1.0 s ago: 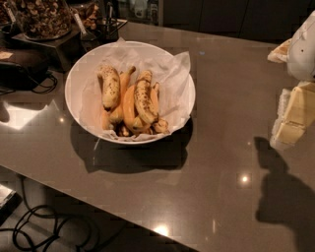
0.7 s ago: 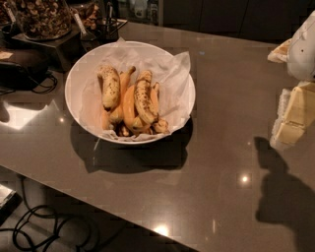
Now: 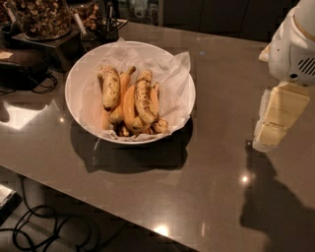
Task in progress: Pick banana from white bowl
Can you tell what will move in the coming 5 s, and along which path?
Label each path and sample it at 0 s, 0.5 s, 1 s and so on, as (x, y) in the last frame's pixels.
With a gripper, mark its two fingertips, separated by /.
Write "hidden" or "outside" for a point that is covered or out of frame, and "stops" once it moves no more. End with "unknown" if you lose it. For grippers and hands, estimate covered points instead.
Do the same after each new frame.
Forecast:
robot gripper: (260, 149)/(261, 59) (239, 153)/(244, 61) (219, 156)/(227, 63) (199, 156)/(210, 64) (182, 149)/(195, 63) (164, 141)/(180, 61) (151, 132)/(173, 62) (139, 121)/(169, 64) (135, 116)/(171, 77) (128, 117)/(165, 83) (123, 117)/(161, 86)

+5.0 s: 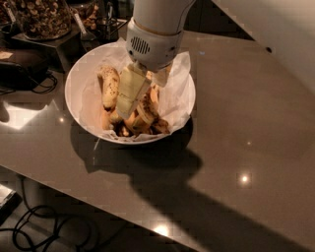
brown-spotted banana: (145, 100) (145, 100) (145, 100) (146, 100) (149, 99) (153, 91) (157, 82) (152, 78) (147, 75) (149, 77) (157, 83)
robot gripper: (123, 117)/(161, 86) (124, 114)/(162, 86) (125, 111)/(163, 87) (134, 112)/(159, 96) (138, 108)/(155, 96) (143, 102)/(156, 90) (148, 95)/(159, 83) (142, 93)/(153, 80) (137, 91)/(147, 77) (139, 92)/(149, 78) (146, 100)/(157, 85)

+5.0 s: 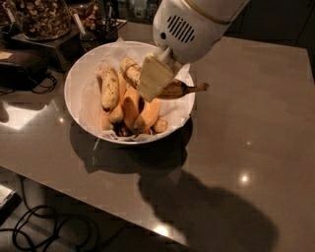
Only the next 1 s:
brown-spotted banana: (157, 83) (166, 95) (171, 105)
robot gripper: (146, 100)/(157, 85) (153, 114)/(165, 97) (156, 127)/(169, 107)

